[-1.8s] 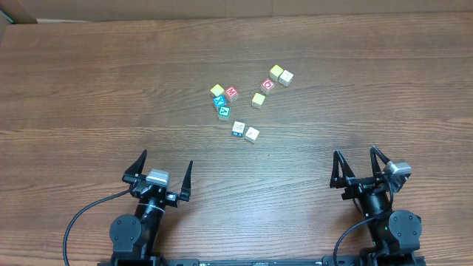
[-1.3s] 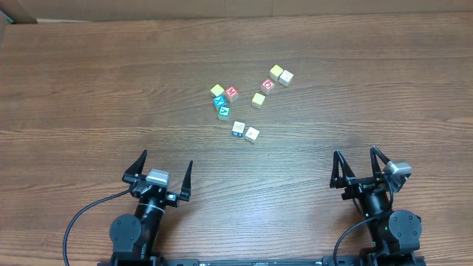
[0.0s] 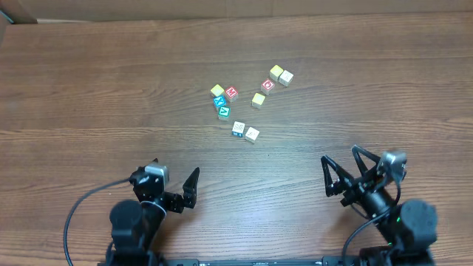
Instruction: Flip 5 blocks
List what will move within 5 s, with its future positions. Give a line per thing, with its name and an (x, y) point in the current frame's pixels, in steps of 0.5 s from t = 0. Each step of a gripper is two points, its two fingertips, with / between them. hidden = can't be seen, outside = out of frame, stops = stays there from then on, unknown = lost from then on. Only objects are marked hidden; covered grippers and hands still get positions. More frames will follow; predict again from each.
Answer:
robot's left gripper: (154, 161)/(189, 168) (158, 143)/(192, 142) (173, 138)/(204, 130) (202, 139)/(233, 142) (218, 126)/(245, 132) (226, 120)/(246, 126) (228, 123)/(244, 127) (230, 123)/(244, 127) (232, 123)/(245, 126) (235, 127)/(242, 128) (235, 130)/(239, 130)
robot's right gripper: (323, 157)/(351, 148) (295, 153)/(321, 161) (272, 174)/(303, 177) (271, 169)/(302, 172) (282, 179)/(314, 180) (292, 194)/(325, 193) (294, 197)/(327, 197) stops

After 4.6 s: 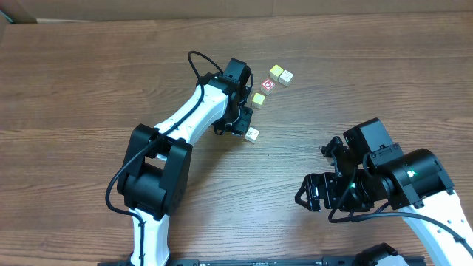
white block with blue side: (238, 129) (236, 132) (225, 134) hidden hidden hidden (234, 202) stops
robot's left gripper: (236, 127)/(242, 128) (235, 130)/(238, 131) (223, 133)/(226, 133) (229, 175)/(232, 176) (232, 207)/(235, 207) (231, 202)/(244, 201) (220, 181)/(242, 181) (210, 135)/(233, 136) (232, 129)/(251, 135) (242, 134)/(257, 141) (248, 134)/(256, 137)
robot's right gripper: (296, 201)/(328, 201) (296, 200)/(328, 200) (295, 199)/(328, 199) (295, 199)/(328, 199) (295, 198)/(328, 198) (296, 200)/(329, 200) (291, 185)/(324, 184) (303, 166)/(339, 177) (310, 175)/(348, 187) (311, 182)/(349, 192) (310, 182)/(348, 192)

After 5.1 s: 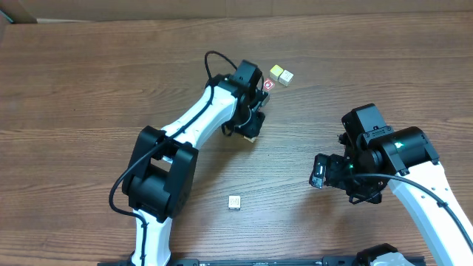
robot's left gripper: (250, 130)/(257, 133) (248, 125)/(261, 130) (249, 133)/(261, 138) (253, 135)/(259, 138) (242, 128)/(247, 130) (215, 140)/(220, 141) (209, 198)/(213, 198) (217, 204)/(222, 204) (218, 202)/(224, 202) (215, 202)/(227, 202) (212, 201)/(226, 200)

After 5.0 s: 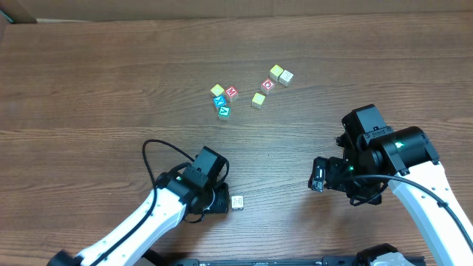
robot's left gripper: (213, 201)/(226, 201) (211, 161)/(233, 161) (214, 118)/(229, 121) (219, 120)/(234, 125) (223, 115)/(234, 119) (225, 110)/(232, 113) (223, 110)/(227, 111) (209, 111)/(213, 111) (191, 175)/(195, 175) (207, 206)/(210, 206) (206, 204)/(209, 204)
robot's right gripper: (309, 185)/(347, 194) (302, 180)/(339, 185) (303, 185)/(341, 191) (304, 187)/(342, 193) stops

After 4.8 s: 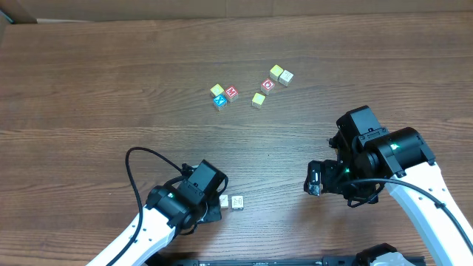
robot's left gripper: (205, 206)/(208, 206) (208, 202)/(212, 201) (206, 202)/(214, 200) (198, 214)/(198, 214) (201, 216)/(201, 216) (204, 208)/(204, 208) (194, 215)/(194, 215) (181, 204)/(181, 204) (193, 205)/(193, 205) (200, 204)/(200, 204) (201, 202)/(201, 202)
robot's right gripper: (305, 189)/(343, 195) (305, 190)/(343, 196) (305, 190)/(343, 195) (315, 186)/(327, 187) (295, 194)/(295, 194) (276, 199)/(276, 199) (277, 199)/(277, 199) (277, 197)/(277, 197) (270, 199)/(270, 199) (258, 207)/(258, 207) (253, 207)/(253, 207)

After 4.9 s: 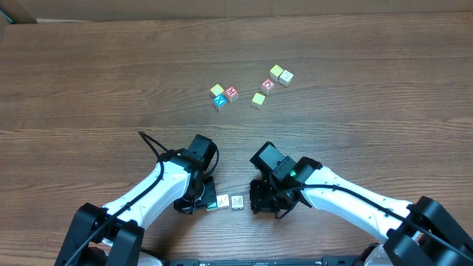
robot's right gripper: (254, 207)/(254, 207) (249, 205)/(249, 205) (243, 199)/(243, 199) (243, 200)/(243, 200) (257, 205)/(257, 205) (240, 228)/(240, 228) (238, 222)/(238, 222) (238, 219)/(238, 219) (237, 216)/(237, 216) (236, 213)/(236, 213) (236, 212)/(236, 212)

